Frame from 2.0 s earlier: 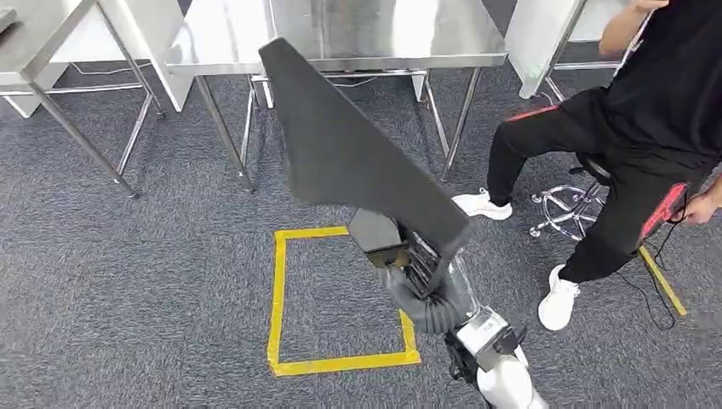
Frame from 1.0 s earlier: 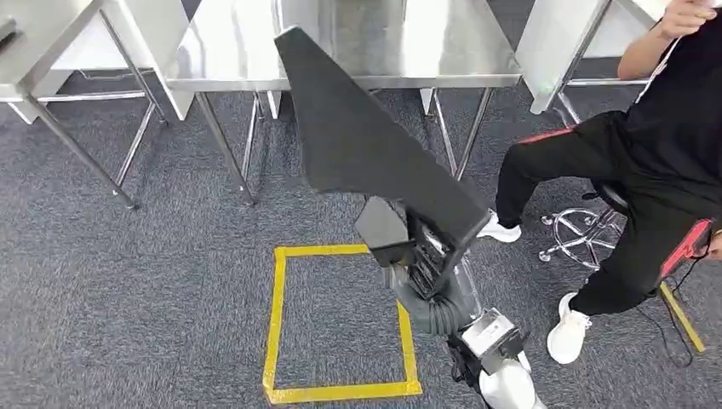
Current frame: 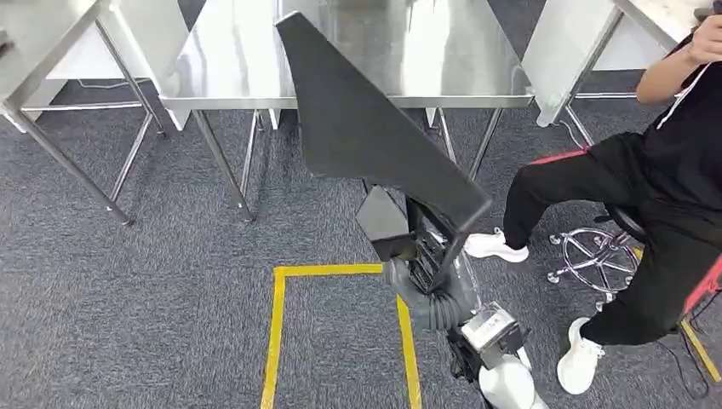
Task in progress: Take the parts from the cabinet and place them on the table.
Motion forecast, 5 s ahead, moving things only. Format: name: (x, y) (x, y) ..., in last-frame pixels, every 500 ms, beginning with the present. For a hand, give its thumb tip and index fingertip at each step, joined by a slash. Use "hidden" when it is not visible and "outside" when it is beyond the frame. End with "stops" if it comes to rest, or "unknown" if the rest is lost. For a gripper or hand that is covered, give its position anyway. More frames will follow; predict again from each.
black plastic license plate bracket: (388, 149) (390, 146) (392, 145) (394, 144) (400, 140) (403, 130) (412, 121) (418, 116) (413, 117) (409, 117) (405, 122)
right robot hand: (394, 261)/(416, 229) (395, 259)/(417, 227) (397, 257)/(419, 226) (399, 256)/(422, 225) (400, 254)/(424, 223) (402, 249)/(425, 219) (407, 245)/(430, 214) stops
human hand (seated operator, holding controller) on the left: (713, 17)/(720, 33) (716, 23)/(720, 37) outside outside outside outside outside outside (685, 12)/(689, 35) (660, 4)/(663, 26) (656, 11)/(655, 31)
human hand (seated operator) on the right: outside outside outside outside outside outside outside outside (691, 264)/(694, 274) (679, 251)/(682, 261) (677, 253)/(679, 263)

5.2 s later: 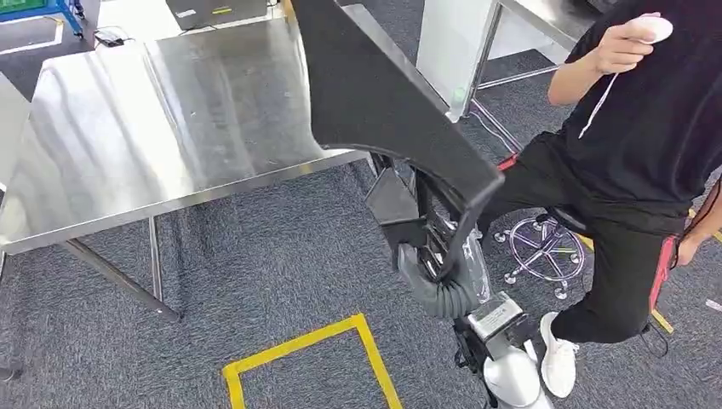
black plastic license plate bracket: (403, 124) (393, 124) (384, 134) (374, 140) (373, 143) (371, 140) (372, 132) (373, 128) (373, 124) (370, 127) (368, 134)
right robot hand: (405, 245)/(429, 214) (403, 246)/(425, 215) (400, 250)/(422, 218) (400, 252)/(419, 221) stops
human hand (seated operator, holding controller) on the left: (657, 15)/(654, 35) (626, 11)/(624, 31) (642, 22)/(644, 40) (660, 25)/(664, 43) (718, 56)/(720, 71) (720, 71)/(720, 89) (720, 77)/(720, 93) outside outside outside outside
human hand (seated operator) on the right: (677, 255)/(679, 266) (662, 249)/(664, 259) (664, 252)/(668, 262) (678, 256)/(680, 267) outside outside outside outside outside outside outside

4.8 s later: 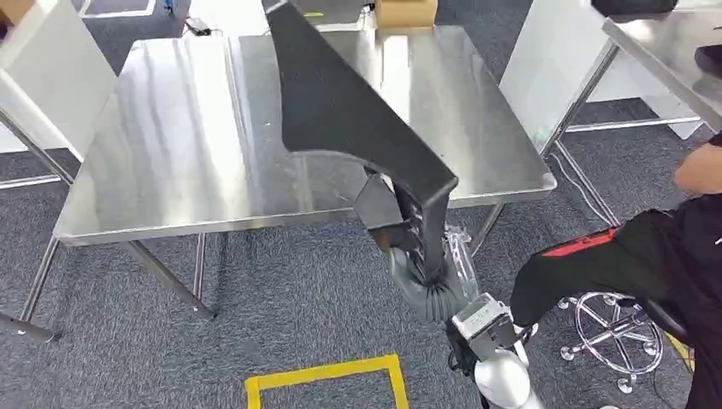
black plastic license plate bracket: (368, 131) (369, 138) (361, 142) (355, 142) (351, 152) (370, 165) (376, 162) (394, 140) (403, 130) (371, 163) (342, 197)
right robot hand: (396, 250)/(414, 218) (397, 253)/(414, 221) (394, 254)/(411, 223) (391, 254)/(408, 224) (403, 253)/(418, 223) (432, 244)/(430, 212) (434, 236)/(434, 203) (425, 194)/(425, 165) (413, 166)/(410, 138) (377, 184)/(366, 158) (349, 214)/(335, 180)
laptop user's hand: outside outside outside outside (372, 6)/(380, 14) (376, 10)/(384, 19) (369, 7)/(373, 17) (370, 7)/(376, 17) (375, 21)/(392, 23) stops

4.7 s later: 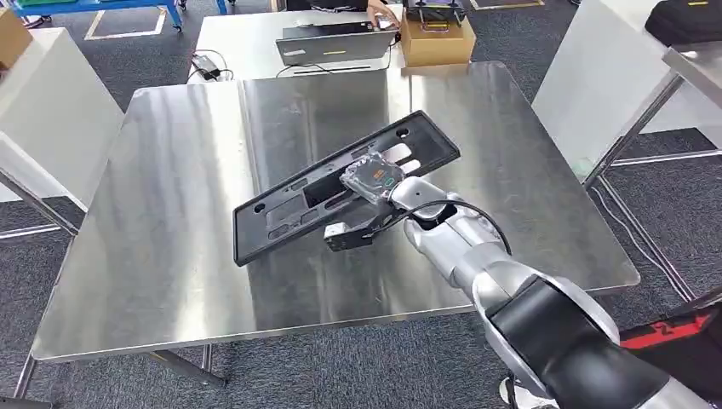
black plastic license plate bracket: (347, 188) (338, 203) (331, 215) (331, 215) (331, 215) (331, 215) (331, 215) (336, 212) (309, 206) (324, 185) (306, 163)
right robot hand: (355, 203)/(341, 179) (344, 221)/(331, 180) (333, 230)/(319, 177) (321, 205)/(294, 152) (314, 167)/(281, 98) (416, 202)/(355, 99) (545, 255)/(450, 116) (606, 275)/(504, 129) (615, 269)/(518, 130) (610, 269)/(510, 133) (602, 264)/(507, 133)

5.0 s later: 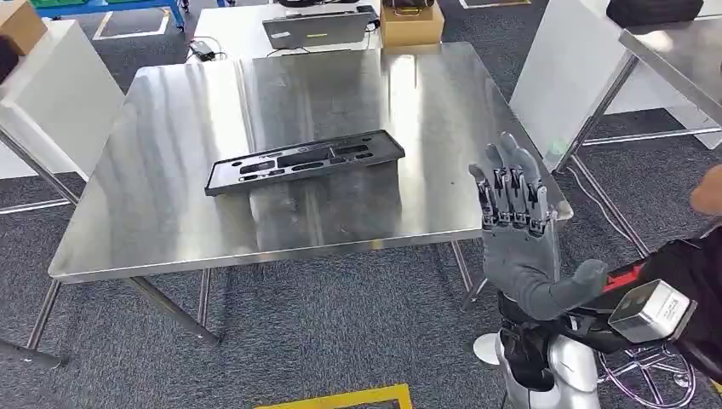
black plastic license plate bracket: (306, 163) (311, 140) (316, 118) (332, 89) (336, 73) (336, 58) (335, 44) (338, 33) (328, 23) (321, 16) (320, 13)
right robot hand: (602, 264)/(507, 133) (600, 262)/(503, 132) (598, 260)/(500, 131) (592, 251)/(489, 121) (580, 244)/(480, 120) (570, 247)/(479, 134) (572, 256)/(482, 145) (569, 259)/(482, 149) stops
human hand (seated operator, holding controller) on the left: outside outside outside outside outside outside (715, 2)/(719, 16) (692, 1)/(703, 6) outside outside outside

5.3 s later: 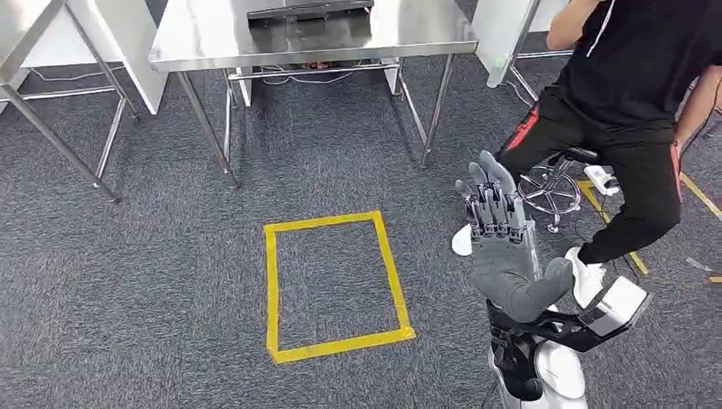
black plastic license plate bracket: (310, 11) (235, 18) (153, 32) (68, 54) (25, 61) hidden hidden hidden hidden hidden hidden
right robot hand: (566, 261)/(484, 151) (571, 263)/(487, 153) (575, 266)/(490, 155) (576, 268)/(492, 157) (574, 264)/(492, 155) (576, 260)/(493, 151) (575, 260)/(493, 152) (576, 262)/(496, 154) (554, 259)/(494, 161) (518, 255)/(488, 170) (497, 328)/(479, 266)
human hand (seated operator) on the right: (673, 149)/(676, 162) (600, 120)/(605, 133) (524, 92)/(531, 105) (449, 71)/(457, 83) (377, 61)/(387, 73) (306, 61)/(316, 72) (235, 72)/(247, 82) (159, 90)/(174, 99) outside outside outside

